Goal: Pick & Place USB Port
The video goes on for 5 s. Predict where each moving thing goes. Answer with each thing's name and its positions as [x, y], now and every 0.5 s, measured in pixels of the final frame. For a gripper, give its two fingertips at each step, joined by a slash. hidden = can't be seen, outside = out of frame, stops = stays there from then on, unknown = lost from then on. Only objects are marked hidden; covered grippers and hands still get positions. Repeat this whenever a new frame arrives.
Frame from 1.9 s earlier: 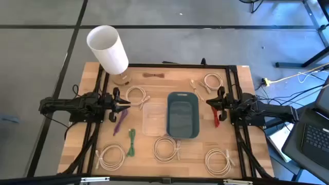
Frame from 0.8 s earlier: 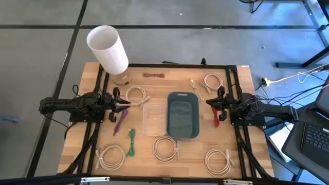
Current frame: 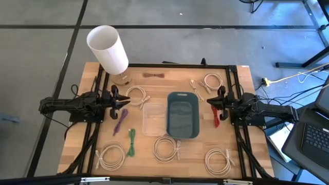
white coiled cable: [212, 82] [212, 82] [212, 82] [212, 82] [212, 82] [212, 81] [212, 80] [212, 79] [206, 78] [191, 81] [182, 81]
robot's left gripper: [130, 98]/[130, 101] [113, 75]/[112, 76] [96, 67]/[95, 71] [127, 76]/[128, 78] [133, 74]/[134, 76] [136, 74]/[137, 76] [136, 74]/[137, 76] [136, 73]/[136, 75] [134, 70]/[135, 72] stops
robot's right gripper: [207, 101]/[207, 100] [234, 76]/[233, 75] [237, 64]/[237, 62] [217, 76]/[218, 75] [210, 88]/[210, 87] [206, 86]/[208, 84] [201, 88]/[204, 85] [206, 84]/[207, 83] [202, 80]/[203, 80] [194, 86]/[193, 85] [183, 91]/[183, 89]

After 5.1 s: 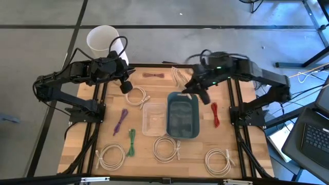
white coiled cable: [181, 81] [178, 96] [179, 105] [181, 110] [183, 111] stops
robot's right gripper: [182, 93]/[182, 91] [177, 107]/[177, 105] [179, 115]/[180, 114] [177, 119]/[178, 117] [179, 120]/[180, 119] [173, 120]/[176, 114] [182, 109]/[185, 103] [200, 130]/[204, 124] [209, 152]/[216, 150] [202, 157]/[209, 157] [203, 161]/[209, 161]

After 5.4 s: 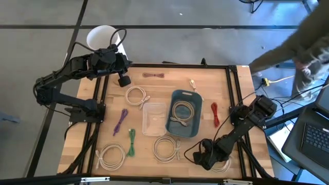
white coiled cable: [218, 160] [220, 127] [197, 91] [187, 100] [186, 107] [185, 112] stops
robot's left gripper: [132, 63]/[133, 64] [133, 62]/[134, 64] [134, 64]/[134, 65] [135, 66]/[135, 67] [135, 66]/[135, 67] [137, 67]/[137, 67] [138, 69]/[138, 69] [127, 81]/[127, 82] [126, 98]/[126, 101] [134, 103]/[133, 108] [134, 105]/[134, 109]
robot's right gripper: [205, 160]/[205, 160] [202, 126]/[203, 125] [185, 99]/[186, 98] [180, 107]/[180, 106] [178, 118]/[179, 117] [178, 116]/[179, 116] [171, 116]/[175, 113] [169, 89]/[172, 83] [177, 70]/[181, 64] stops

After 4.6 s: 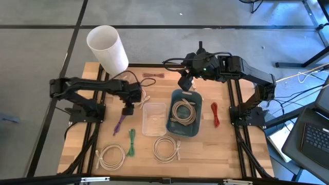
white coiled cable: [137, 97] [137, 97] [133, 96] [142, 86] [151, 76] [159, 75] [162, 77] [170, 75] [181, 72] [183, 95] [184, 113]
robot's left gripper: [134, 103]/[134, 107] [134, 106]/[134, 108] [132, 105]/[132, 106] [144, 101]/[144, 102] [148, 86]/[147, 87] [155, 85]/[154, 86] [157, 88]/[156, 89] [160, 90]/[156, 94] [165, 88]/[156, 94] [163, 79]/[156, 85] [159, 77]/[151, 83]
robot's right gripper: [177, 70]/[181, 64] [177, 70]/[181, 64] [177, 70]/[181, 64] [177, 70]/[181, 64] [177, 70]/[181, 63] [173, 68]/[177, 62] [165, 69]/[169, 62] [167, 66]/[167, 66] [189, 60]/[189, 59] [190, 89]/[190, 89] [189, 107]/[189, 107]

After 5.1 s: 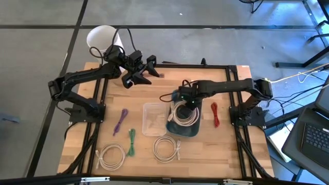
white coiled cable: [185, 113] [184, 109] [184, 108] stops
robot's left gripper: [159, 77]/[151, 83] [159, 77]/[151, 83] [158, 77]/[151, 84] [158, 77]/[151, 84] [158, 77]/[151, 84] [158, 78]/[151, 84] [158, 78]/[151, 84] [155, 83]/[146, 88] [137, 96]/[129, 98] [126, 108]/[124, 111] [132, 137]/[133, 140]
robot's right gripper: [188, 107]/[189, 107] [189, 104]/[189, 103] [187, 103]/[190, 101] [192, 104]/[194, 101] [189, 100]/[193, 95] [192, 105]/[197, 99] [188, 101]/[192, 96] [171, 100]/[173, 96] [180, 105]/[181, 102] [196, 90]/[197, 87] [208, 79]/[209, 77]

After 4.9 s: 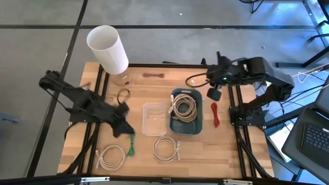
white coiled cable: [111, 157] [111, 157] [111, 157] [111, 157] [111, 157] [113, 157] [125, 153] [151, 128] [158, 97] [163, 81] [166, 74]
robot's left gripper: [133, 131]/[134, 134] [124, 142]/[126, 146] [122, 138]/[124, 142] [111, 143]/[109, 148] [114, 145]/[113, 150] [116, 142]/[115, 145] [122, 146]/[122, 147] [148, 112]/[148, 112] [159, 78]/[159, 79] [169, 61]/[168, 62] [170, 54]/[169, 55]
robot's right gripper: [206, 81]/[207, 78] [210, 78]/[211, 76] [210, 78]/[211, 76] [210, 76]/[211, 74] [210, 76]/[211, 74] [210, 76]/[211, 74] [210, 75]/[211, 73] [210, 75]/[211, 73] [204, 75]/[205, 73] [184, 80]/[184, 77] [177, 87]/[178, 78]

